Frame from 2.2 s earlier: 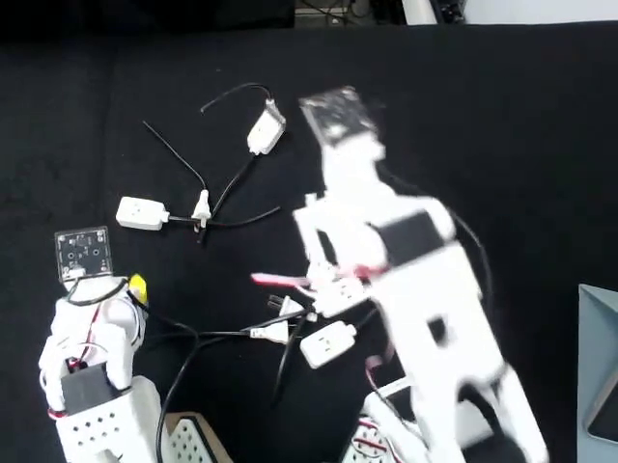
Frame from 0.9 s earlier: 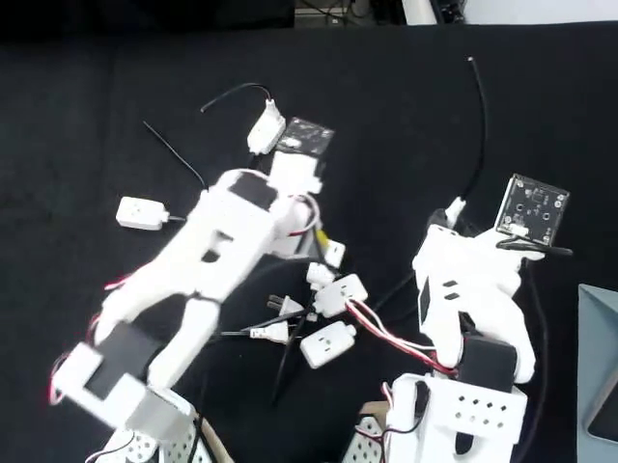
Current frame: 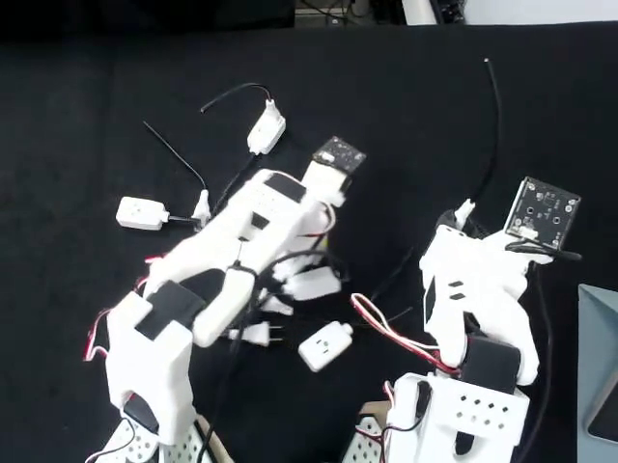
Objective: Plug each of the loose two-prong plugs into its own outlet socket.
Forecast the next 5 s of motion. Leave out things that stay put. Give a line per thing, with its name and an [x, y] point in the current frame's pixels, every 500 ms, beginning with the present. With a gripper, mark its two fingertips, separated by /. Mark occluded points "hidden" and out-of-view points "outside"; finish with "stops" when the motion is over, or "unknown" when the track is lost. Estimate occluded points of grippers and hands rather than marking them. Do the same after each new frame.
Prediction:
white two-prong plug with black cord: [463, 214] [463, 214] [446, 211] [356, 217] [281, 215] [257, 227] [296, 201] [321, 190] [345, 178] [357, 176] [367, 174]
white two-prong plug with black cord: [272, 304] [238, 305] stops
white two-prong plug with black cord: [254, 334] [192, 326] [192, 326] [192, 326] [192, 326] [192, 326] [192, 326] [192, 326] [192, 326] [185, 319] hidden
white outlet socket with black cord: [295, 260] [250, 260] stops
white outlet socket with black cord: [312, 284] [259, 295] [263, 294] [263, 294] [263, 294] [263, 294] [263, 294] [263, 294] [263, 294] [258, 304] [255, 307]
left gripper: [317, 261]/[289, 247] [272, 264]/[247, 245] [248, 237]/[230, 231] [191, 254]/[174, 252] [153, 258]/[140, 259] [142, 256]/[130, 259] [198, 259]/[158, 259] [230, 264]/[192, 256] [263, 269]/[226, 253] [257, 279]/[236, 247] [262, 280]/[238, 246]
right gripper: [451, 211]/[470, 222] [451, 211]/[470, 222] [434, 210]/[454, 218] [346, 220]/[365, 220] [272, 220]/[291, 214] [247, 231]/[267, 222] [287, 205]/[306, 200] [310, 191]/[331, 188] [334, 177]/[355, 176] [348, 175]/[368, 176] [356, 172]/[377, 174]

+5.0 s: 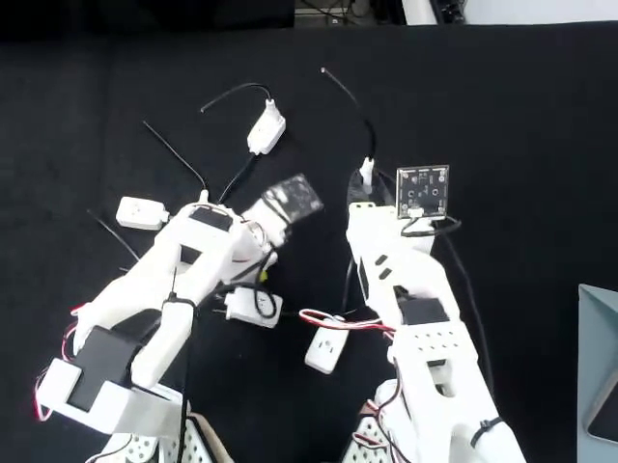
white two-prong plug with black cord: [367, 174] [341, 191] [286, 206] [260, 213] [258, 224] [253, 238] [254, 232] [257, 224] [252, 234] [248, 252] [254, 250]
left gripper: [262, 280]/[238, 246] [224, 240]/[193, 227] [181, 246]/[149, 245] [161, 247]/[125, 251] [158, 245]/[121, 250] [158, 245]/[121, 250] [156, 239]/[116, 245] [152, 224]/[103, 234] [205, 207]/[156, 214] [239, 215]/[188, 213] [227, 216]/[178, 213]
right gripper: [356, 172]/[377, 174] [331, 193]/[351, 191] [276, 208]/[295, 202] [249, 216]/[269, 208] [248, 227]/[268, 219] [243, 240]/[264, 232] [244, 234]/[264, 226] [246, 225]/[267, 216] [242, 237]/[262, 227] [237, 258]/[256, 246] [244, 260]/[263, 247]

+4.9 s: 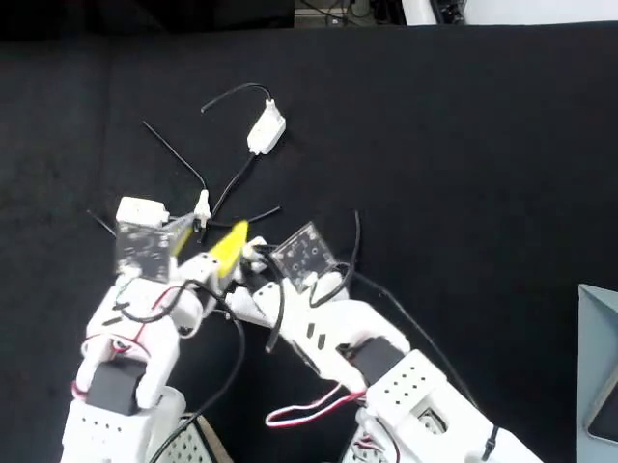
white two-prong plug with black cord: [253, 253] [259, 237] hidden hidden hidden hidden hidden hidden hidden hidden hidden
white two-prong plug with black cord: hidden [177, 308] [177, 308] [177, 308] [177, 308] [177, 308] [177, 308] [177, 308] [177, 308] [191, 285] [202, 268]
white outlet socket with black cord: [250, 259] [250, 259] [250, 259] [250, 259] [250, 259] [250, 260] [251, 263] [251, 263] [263, 249] [295, 181] [325, 130]
white outlet socket with black cord: [255, 307] [255, 307] [255, 307] [255, 307] [255, 307] [255, 307] [255, 307] [255, 307] [256, 303] [267, 252] [274, 215]
left gripper: [246, 220]/[194, 213] [151, 203]/[114, 212] stops
right gripper: [241, 263]/[261, 250] [252, 245]/[270, 235] [263, 245]/[278, 236] [261, 247]/[277, 238] [260, 248]/[275, 240] [256, 252]/[271, 243] [254, 257]/[271, 248] [254, 260]/[270, 250] [267, 247]/[284, 237] [302, 179]/[319, 172] [333, 125]/[350, 121]

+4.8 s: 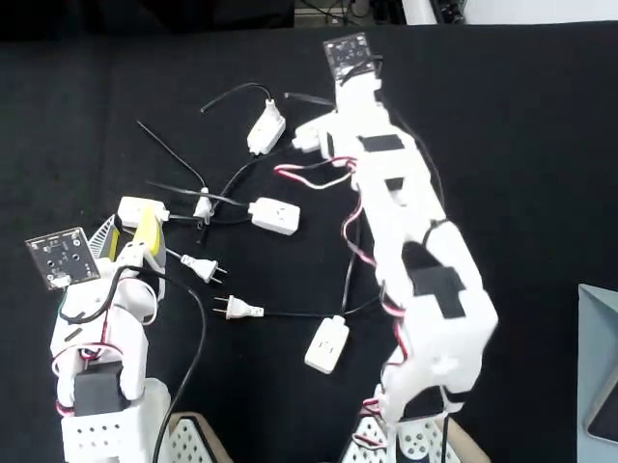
white two-prong plug with black cord: [238, 308] [238, 308] [238, 308] [238, 308] [238, 308] [238, 308] [234, 305] hidden hidden [278, 284] hidden
white outlet socket with black cord: [317, 133] [338, 126] [350, 123] stops
white outlet socket with black cord: [326, 345] [326, 345] [326, 345] [326, 345] [326, 345] [326, 345] [326, 345] [326, 345] [328, 344] [329, 343] [340, 333]
left gripper: [150, 205]/[115, 214] [150, 205]/[116, 215] [151, 205]/[116, 215] [147, 207]/[112, 216] [135, 206]/[101, 216] [120, 204]/[88, 217] stops
right gripper: [325, 130]/[343, 125] [344, 118]/[361, 115] [350, 112]/[375, 109] [332, 151]/[364, 144] [295, 217]/[327, 211] [249, 286]/[280, 286] [238, 305]/[267, 298] [237, 313]/[255, 291] [258, 296]/[274, 272] [278, 278]/[294, 254] [301, 264]/[309, 237]

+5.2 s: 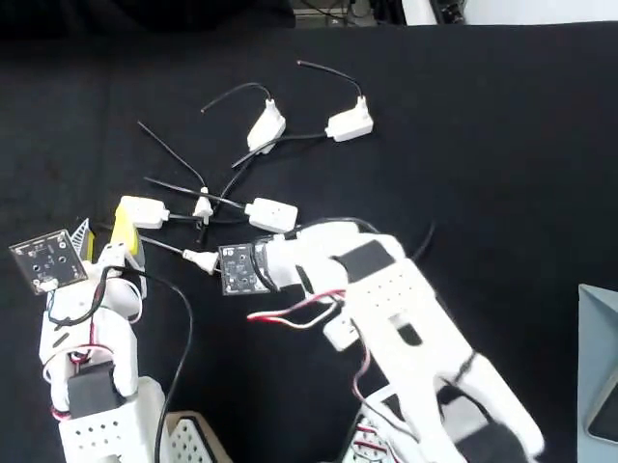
white two-prong plug with black cord: hidden [279, 279] [271, 275] [269, 274] [269, 274] [269, 274] [271, 276] [282, 284] [309, 280] [326, 279] [330, 280]
right gripper: [311, 258]/[315, 231] [320, 269]/[318, 241] [320, 240]/[329, 214] [304, 233]/[333, 220] [293, 241]/[326, 239] [291, 253]/[322, 255] [290, 263]/[316, 267] [297, 258]/[308, 262] [312, 247]/[322, 248] [316, 248]/[325, 247] [317, 250]/[326, 248]

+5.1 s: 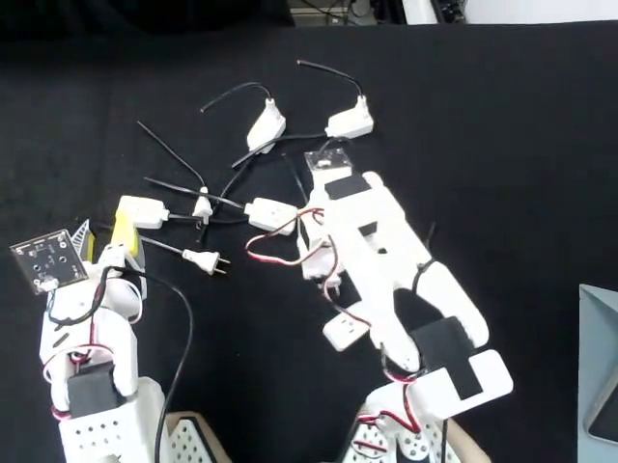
white two-prong plug with black cord: [330, 280] hidden hidden hidden hidden [327, 278] hidden hidden [278, 253] [261, 276] [257, 289]
left gripper: [122, 209]/[90, 219] [122, 211]/[90, 220] [123, 212]/[91, 221] [123, 212]/[91, 221] [123, 212]/[91, 221] [125, 212]/[93, 220] [138, 213]/[104, 218] [155, 210]/[120, 213] [190, 201]/[158, 205] [230, 228]/[200, 220] [253, 246]/[222, 230]
right gripper: [317, 251]/[326, 248] [310, 252]/[319, 249] [303, 253]/[312, 251] [306, 254]/[315, 251] [311, 254]/[321, 252] [316, 252]/[326, 250] [316, 240]/[326, 238] [309, 234]/[319, 231] [274, 252]/[285, 246] [257, 272]/[268, 265] [251, 284]/[263, 275]

